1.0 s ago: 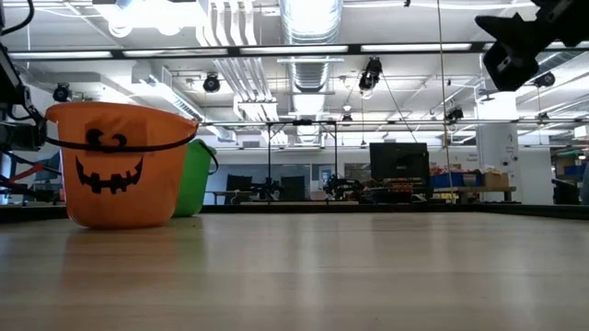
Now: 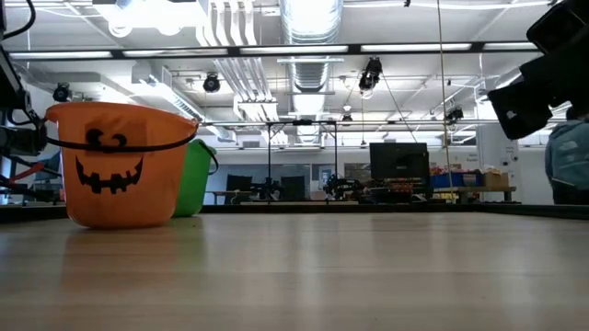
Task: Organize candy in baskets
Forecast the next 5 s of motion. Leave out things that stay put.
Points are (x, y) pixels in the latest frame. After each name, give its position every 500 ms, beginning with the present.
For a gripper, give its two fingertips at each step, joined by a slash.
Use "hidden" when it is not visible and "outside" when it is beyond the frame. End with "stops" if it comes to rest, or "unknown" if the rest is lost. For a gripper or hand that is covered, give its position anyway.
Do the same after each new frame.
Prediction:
robot's right gripper: (520, 73)/(491, 96) (521, 78)/(491, 98) (523, 23)/(493, 51) (528, 32)/(498, 59) (492, 41)/(474, 64) (461, 63)/(454, 81) (446, 81)/(447, 95) (438, 96)/(439, 108) stops

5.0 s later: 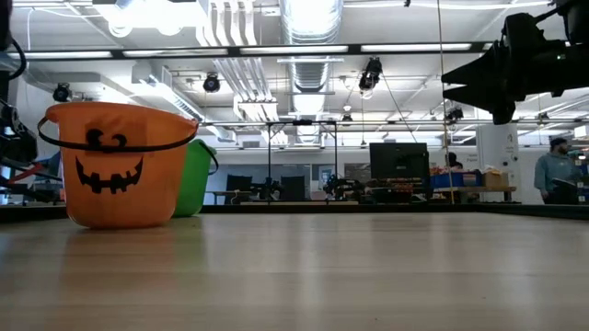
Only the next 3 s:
robot's left gripper: outside outside (23, 7)/outside stops

